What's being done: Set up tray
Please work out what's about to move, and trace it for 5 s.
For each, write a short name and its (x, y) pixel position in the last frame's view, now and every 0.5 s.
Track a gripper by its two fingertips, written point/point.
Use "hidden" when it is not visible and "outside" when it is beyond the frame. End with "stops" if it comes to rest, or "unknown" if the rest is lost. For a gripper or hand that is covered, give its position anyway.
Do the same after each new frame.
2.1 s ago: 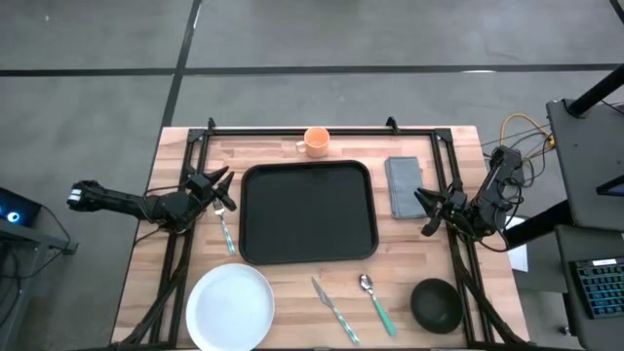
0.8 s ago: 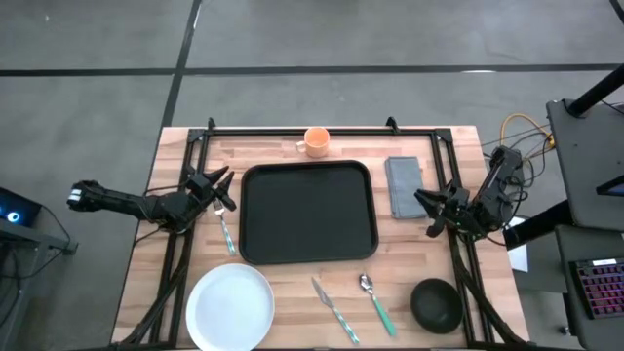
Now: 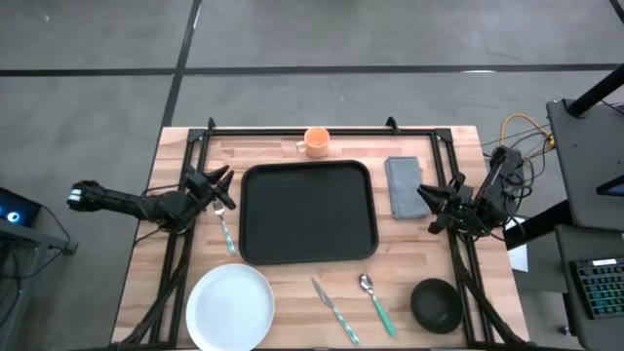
orange mug: (316, 142) (316, 142) (316, 142) (316, 142) (316, 142) (316, 142) (316, 142) (316, 142) hidden (273, 178) (259, 180)
robot's left gripper: (229, 167)/(234, 170) (236, 160)/(240, 164) (273, 152)/(276, 158) (296, 122)/(297, 133) (310, 126)/(315, 139) (315, 132)/(323, 142) (315, 138)/(323, 148) (318, 143)/(318, 144) (310, 153)/(310, 153) (276, 181)/(276, 181) (263, 185)/(263, 185)
robot's right gripper: (417, 189)/(419, 186) (417, 190)/(418, 187) (411, 198)/(413, 195) (407, 207)/(408, 205) stops

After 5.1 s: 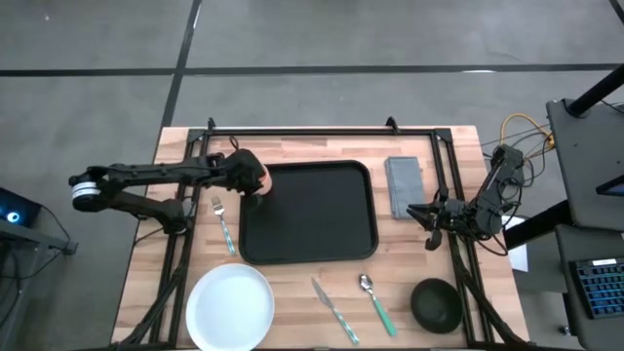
white plate: (230, 308) (230, 308) (230, 308) (230, 308) (230, 308) (248, 311) (279, 305) (307, 253) (320, 220) (315, 216) (310, 212)
robot's left gripper: (263, 183)/(263, 183) (263, 179)/(264, 183) (262, 226)/(260, 236) (265, 266)/(259, 274) (269, 277)/(263, 285) (270, 283)/(270, 283) (294, 262)/(294, 262) (304, 211)/(304, 211) (310, 174)/(310, 174) (296, 176)/(296, 176) (293, 175)/(293, 175)
robot's right gripper: (407, 209)/(408, 206) (407, 210)/(407, 207) (407, 211)/(407, 208) (407, 211)/(407, 208) (407, 211)/(407, 208) (406, 212)/(407, 209) (406, 213)/(407, 210) (403, 216)/(404, 213) (401, 220)/(401, 217) stops

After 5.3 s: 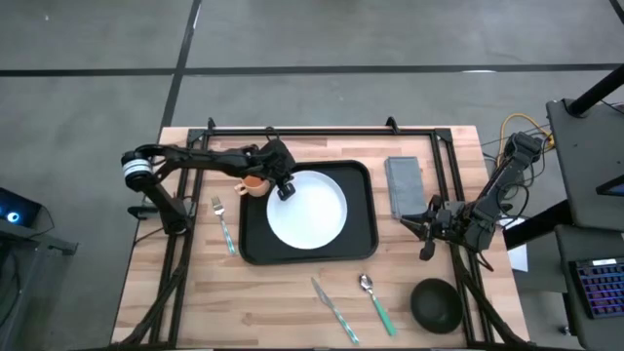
black bowl: (436, 306) (436, 306) (436, 306) (436, 306) (436, 306) (433, 305) (429, 302) (423, 293) (389, 245) (337, 206) (316, 209)
robot's left gripper: (292, 176)/(292, 176) (294, 178)/(294, 178) (295, 168)/(297, 173) (295, 181)/(297, 189) (275, 211)/(274, 220) (278, 220)/(277, 229) (278, 222)/(277, 231) (278, 226)/(277, 235) (275, 217)/(275, 226) stops
robot's right gripper: (400, 220)/(401, 217) (400, 220)/(401, 217) (400, 221)/(401, 218) (410, 237)/(410, 233) (427, 292)/(428, 279) (430, 294)/(432, 281) (428, 288)/(431, 276) (426, 274)/(426, 273) (389, 214)/(389, 214) (336, 188)/(336, 188) (309, 182)/(309, 182)

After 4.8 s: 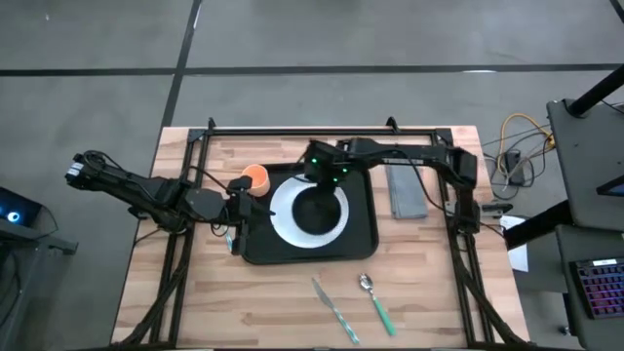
black bowl: (317, 211) (314, 206) (311, 201) (310, 199) stops
robot's right gripper: (317, 190)/(317, 190) (309, 183)/(309, 183) (311, 184)/(311, 181) (312, 177)/(313, 169) (345, 193)/(347, 186) (358, 206)/(359, 202) (353, 207)/(353, 206) (352, 208)/(352, 207) (348, 210)/(348, 209) (348, 211)/(348, 210) (372, 183)/(373, 181)

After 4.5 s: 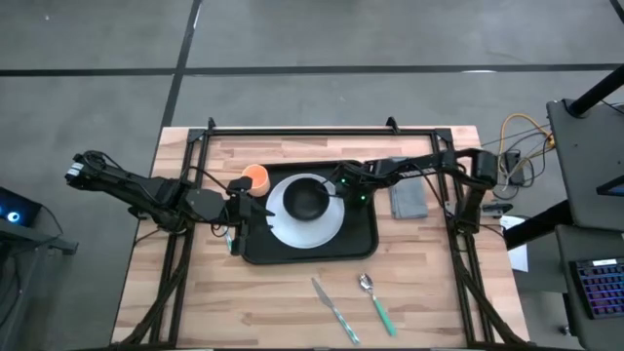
gray cloth napkin: (406, 187) (406, 187) (406, 187) (405, 187) (405, 188) (405, 188) (410, 201) (405, 219) (389, 219) (377, 244) (370, 256)
robot's left gripper: (275, 214)/(275, 223) (275, 214)/(275, 223) (275, 214)/(275, 223) (275, 214)/(275, 223) (275, 214)/(275, 223) (275, 214)/(275, 223) (275, 214)/(275, 223) (276, 213)/(275, 223) (276, 213)/(275, 223) (289, 214)/(288, 224) (295, 217)/(294, 227)
robot's right gripper: (348, 211)/(348, 210) (372, 183)/(373, 181) (392, 170)/(400, 165) (386, 169)/(395, 165) (384, 171)/(393, 167) (389, 170)/(389, 169) (401, 174)/(401, 174) (410, 198)/(410, 198) (395, 201)/(395, 201) (376, 230)/(376, 230) (376, 249)/(376, 249)

